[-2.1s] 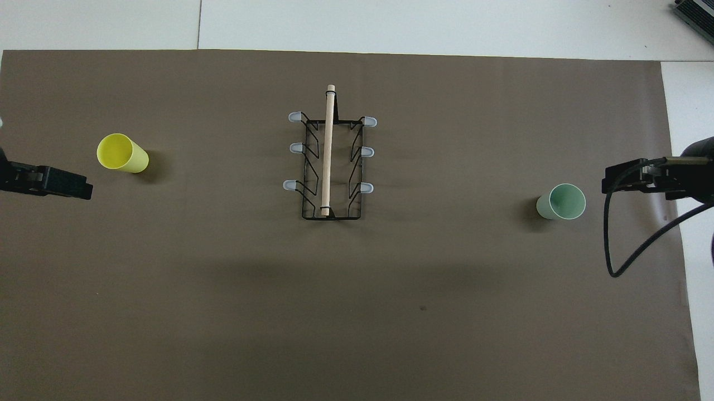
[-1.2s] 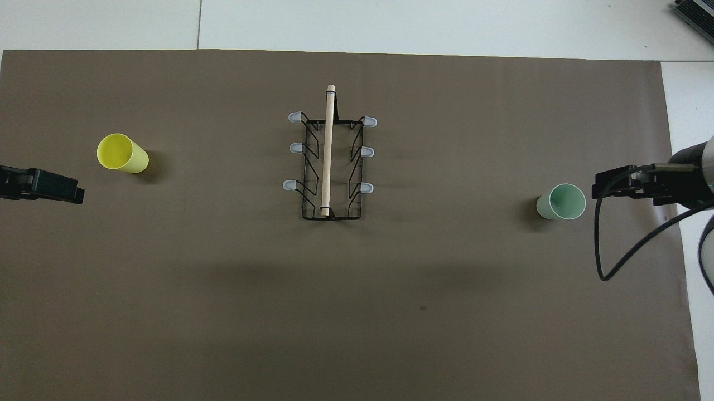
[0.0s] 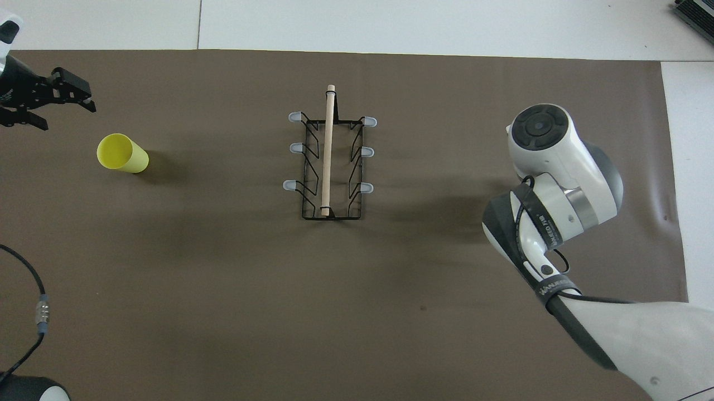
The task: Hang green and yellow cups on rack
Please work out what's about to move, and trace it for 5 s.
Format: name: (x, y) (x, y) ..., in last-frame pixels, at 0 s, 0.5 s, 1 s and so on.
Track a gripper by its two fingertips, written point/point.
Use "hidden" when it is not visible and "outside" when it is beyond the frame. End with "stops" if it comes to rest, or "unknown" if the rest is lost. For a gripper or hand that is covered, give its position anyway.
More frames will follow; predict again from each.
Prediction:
yellow cup: (123, 154) (123, 154) (123, 154) (123, 154) (123, 154) (123, 154) (122, 148) (120, 137) (109, 128) (113, 131) (152, 145)
green cup: hidden hidden (561, 203) (562, 203) (566, 202) hidden hidden hidden (458, 151) (443, 123) (434, 122)
robot's left gripper: (88, 107)/(43, 124) (110, 111)/(84, 144) (103, 108)/(90, 146) (104, 113)/(100, 151) (109, 133)/(114, 169) (122, 148)/(134, 181) (130, 142)/(148, 173) (142, 137)/(153, 158) (112, 117)/(125, 142) (112, 111)/(117, 141) (154, 125)/(143, 153)
robot's right gripper: (556, 169)/(537, 206) (541, 176)/(542, 215) (542, 182)/(551, 220) (552, 181)/(561, 218) (556, 186)/(561, 213) (556, 183)/(552, 211) (534, 180)/(518, 207) (494, 165)/(471, 189) (461, 140)/(440, 165) (437, 107)/(416, 135) (441, 104)/(417, 133)

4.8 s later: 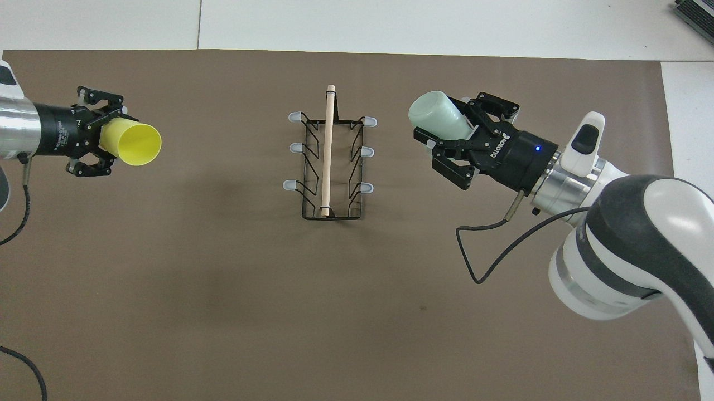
yellow cup: (131, 141) (185, 150) (233, 157) (269, 166) (268, 171) (272, 176) (281, 180) (289, 182) hidden (297, 189) (296, 188)
green cup: (440, 117) (425, 130) (403, 148) (378, 177) (371, 188) (369, 185) (367, 179) (365, 175) (365, 175) (364, 188) (361, 190)
robot's left gripper: (136, 120)/(131, 149) (187, 130)/(170, 156) (236, 129)/(217, 153) (258, 137)/(235, 158) (275, 149)/(252, 168) (281, 157)/(258, 176) (287, 161)/(265, 180) (294, 151)/(259, 180) (294, 151)/(253, 177) (280, 156)/(232, 171) (249, 169)/(198, 169)
robot's right gripper: (440, 102)/(417, 131) (428, 110)/(403, 139) (403, 127)/(379, 157) (376, 156)/(357, 188) (367, 169)/(353, 199) (369, 166)/(353, 195) (367, 156)/(350, 185) (364, 156)/(347, 184) (365, 157)/(348, 184) (372, 156)/(348, 193) (380, 147)/(355, 185)

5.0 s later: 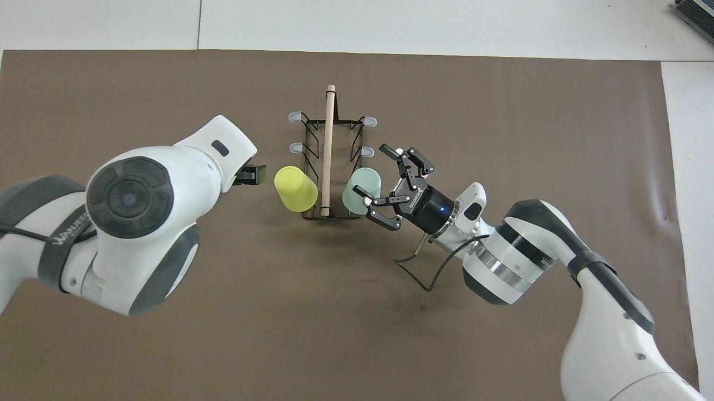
robot's left gripper: (248, 169)/(197, 169) (176, 179)/(123, 172) (120, 177)/(63, 167) (79, 172)/(19, 162) (65, 182)/(5, 172) (65, 191)/(3, 191) stops
robot's right gripper: (380, 147)/(356, 184) (442, 129)/(416, 170) (511, 130)/(492, 174) (554, 126)/(543, 172) (573, 121)/(556, 165) (564, 117)/(531, 155) (565, 119)/(521, 150) (640, 126)/(581, 149) (675, 171)/(610, 178) (674, 188)/(615, 187) (646, 204)/(588, 205)

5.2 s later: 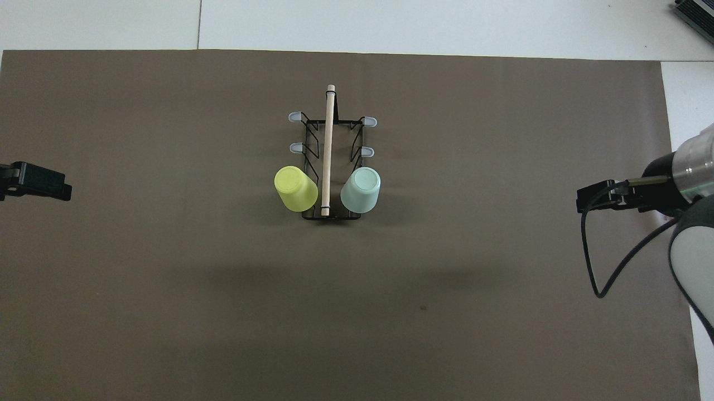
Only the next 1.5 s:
robot's right gripper: (639, 205)/(582, 205) (670, 210)/(610, 209) (678, 212)/(617, 209) (681, 211)/(620, 208)

